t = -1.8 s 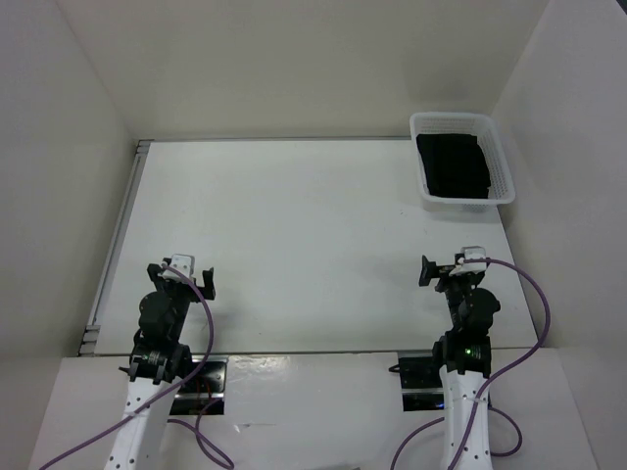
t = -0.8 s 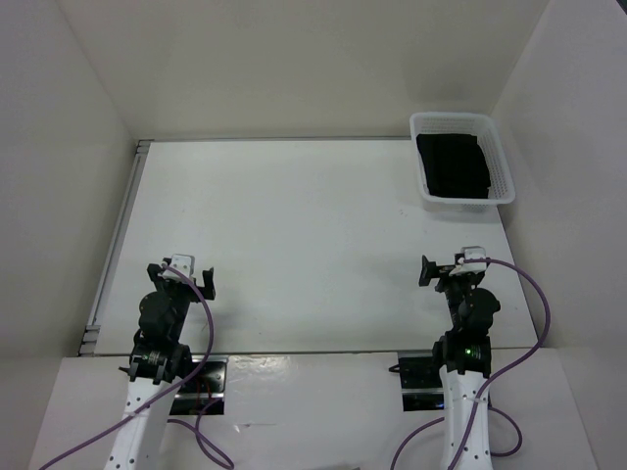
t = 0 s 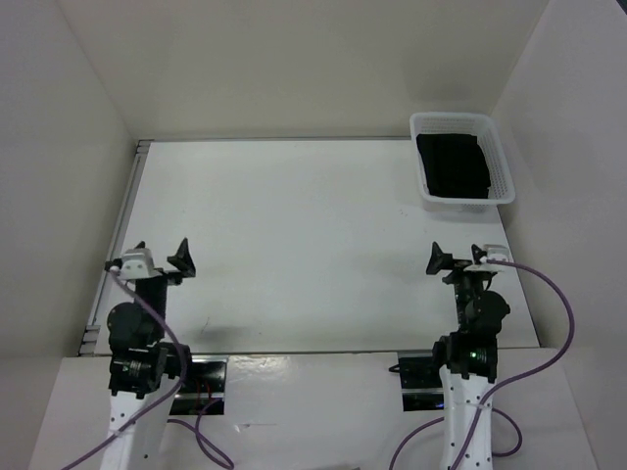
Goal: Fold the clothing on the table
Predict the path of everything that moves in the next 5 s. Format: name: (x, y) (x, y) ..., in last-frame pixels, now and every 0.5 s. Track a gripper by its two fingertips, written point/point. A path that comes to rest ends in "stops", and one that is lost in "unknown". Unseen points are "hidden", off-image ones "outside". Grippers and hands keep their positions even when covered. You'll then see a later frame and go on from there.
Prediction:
black garment: (454, 165) (454, 165) (454, 165) (454, 165) (454, 165) (454, 165) (452, 160) (444, 141) (406, 162) (297, 276) (290, 278)
robot's left gripper: (146, 240)/(184, 237) (111, 169)/(155, 159) (146, 206)/(183, 209) (150, 180)/(187, 182) (152, 180)/(189, 182) (152, 185)/(189, 186) (151, 185)/(188, 186) (151, 184)/(187, 186) (126, 185)/(167, 184) (132, 216)/(172, 215) (148, 226)/(184, 229)
robot's right gripper: (436, 241)/(471, 244) (467, 164)/(506, 173) (440, 183)/(475, 181) (428, 182)/(457, 181) (442, 167)/(462, 167) (443, 171)/(460, 170) (450, 170)/(451, 170) (450, 160)/(450, 160) (410, 98)/(416, 92) (380, 188)/(405, 174) (347, 233)/(367, 213)

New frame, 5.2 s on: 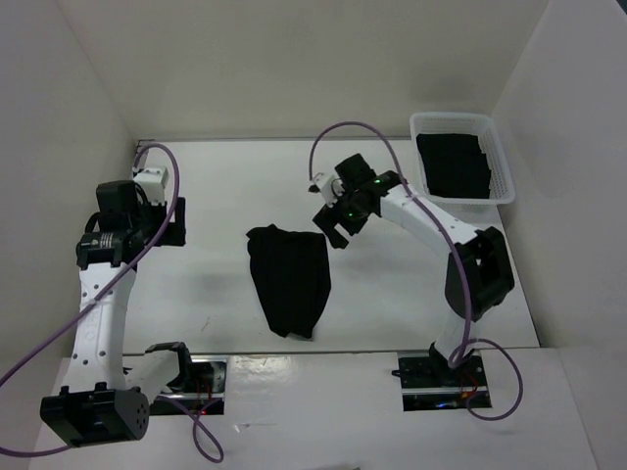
black garment: (290, 278) (290, 278) (291, 277) (291, 276) (292, 274) (311, 259) (332, 242) (339, 237) stops
robot's left gripper: (147, 227)/(184, 229) (123, 231)/(163, 229) stops
robot's right gripper: (333, 245)/(349, 224) (309, 254)/(320, 233) (318, 244)/(329, 225) (313, 245)/(324, 229) (317, 234)/(317, 234) (365, 117)/(365, 117) (316, 172)/(319, 167) (273, 271)/(277, 243) (361, 217)/(379, 200) (362, 222)/(379, 207) (375, 221)/(388, 212)

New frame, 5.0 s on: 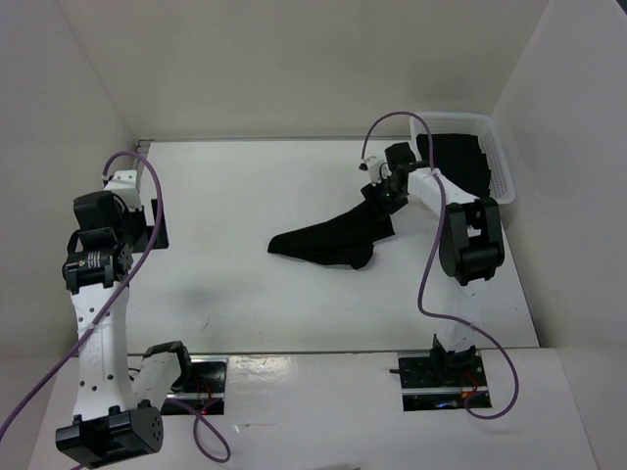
black garment: (339, 237) (339, 237) (331, 235) (305, 225) (299, 227) stops
robot's left gripper: (122, 232)/(162, 229) (123, 232)/(162, 229) (123, 232)/(162, 229) (122, 233)/(162, 230) (131, 232)/(169, 230) (190, 213)/(216, 211) (227, 199)/(250, 200) (228, 200)/(252, 200) (240, 199)/(262, 199) (245, 197)/(261, 197) (247, 199)/(261, 199)
robot's right gripper: (375, 220)/(387, 212) (373, 217)/(379, 213) (352, 199)/(352, 199) (286, 181)/(290, 175) (286, 190)/(305, 169) (357, 192)/(381, 177) (340, 187)/(361, 174) (328, 177)/(345, 168) (327, 187)/(341, 180) stops

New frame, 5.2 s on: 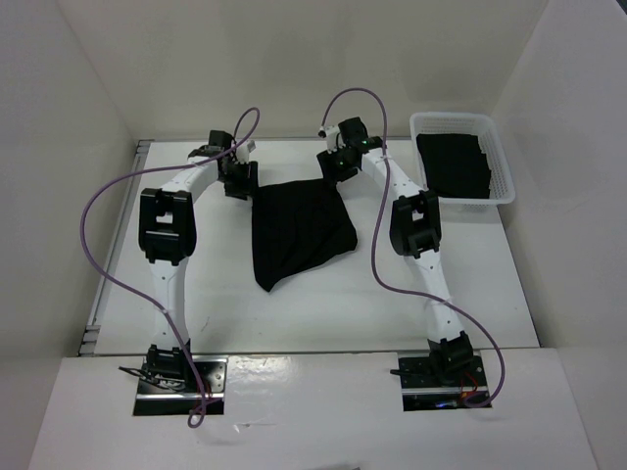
black garment: (299, 227) (299, 227) (299, 228) (301, 230) (301, 192) (300, 176) (298, 212) (298, 213) (299, 214) (299, 215) (298, 222)
robot's left gripper: (248, 199)/(261, 199) (251, 194)/(261, 194) (258, 195)/(262, 195) (262, 197)/(262, 197) (251, 145)/(251, 145) (245, 150)/(245, 150) (220, 172)/(220, 172) (244, 183)/(244, 183) (257, 168)/(257, 168) (254, 165)/(254, 165) (251, 176)/(251, 176)
robot's right gripper: (325, 186)/(336, 180) (325, 188)/(336, 183) (328, 187)/(334, 184) (333, 185)/(333, 185) (345, 138)/(345, 138) (359, 142)/(359, 142) (367, 155)/(367, 155) (350, 171)/(350, 171) (339, 163)/(339, 163) (340, 156)/(340, 156) (344, 172)/(344, 172)

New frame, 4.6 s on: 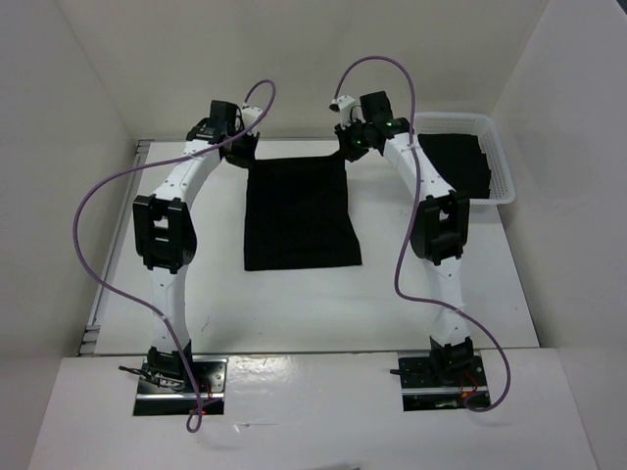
black garment: (300, 214) (297, 225) (299, 239) (268, 257) (263, 261) stops
robot's left gripper: (254, 165)/(254, 165) (249, 177)/(249, 177) (242, 212)/(242, 212) (222, 239)/(225, 242) (213, 250)/(219, 258) (183, 233)/(201, 242) (157, 231)/(192, 238) (150, 241)/(182, 245) (134, 244)/(167, 244) stops
robot's right gripper: (341, 156)/(341, 156) (347, 177)/(347, 177) (353, 191)/(353, 191) (357, 245)/(362, 226) (356, 240)/(364, 220) (317, 249)/(322, 236) (307, 249)/(313, 237) (296, 296)/(298, 282) (297, 285)/(299, 273) (297, 279)/(299, 267) (296, 270)/(298, 257)

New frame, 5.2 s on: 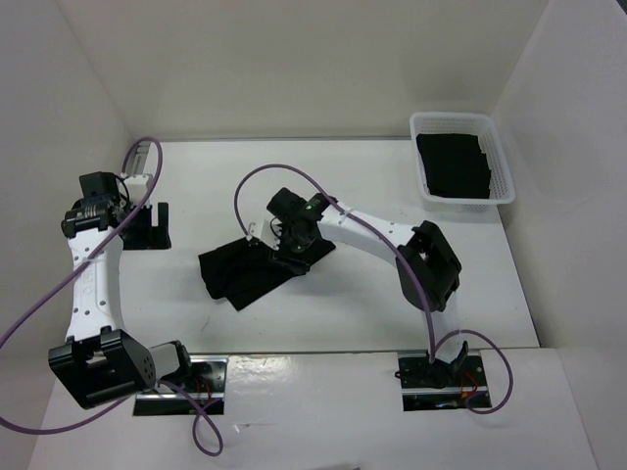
black garment: (263, 260) (263, 260) (263, 260) (263, 260) (274, 252) (287, 245) (287, 245) (287, 245) (287, 245) (284, 246) (279, 249)
robot's left gripper: (137, 245)/(169, 244) (137, 245)/(169, 244) (137, 245)/(169, 244) (136, 244)/(169, 245) (141, 246)/(173, 249) (199, 241)/(223, 256) (246, 259)/(264, 284) (221, 240)/(246, 261) (204, 235)/(232, 253) stops
robot's right gripper: (297, 273)/(299, 260) (299, 278)/(301, 267) (300, 282)/(302, 271) (302, 272)/(302, 272) (310, 254)/(310, 254) (323, 229)/(323, 229) (319, 233)/(331, 219) (326, 230)/(339, 217) (317, 238)/(329, 226) (317, 235)/(317, 235) (313, 232)/(313, 232)

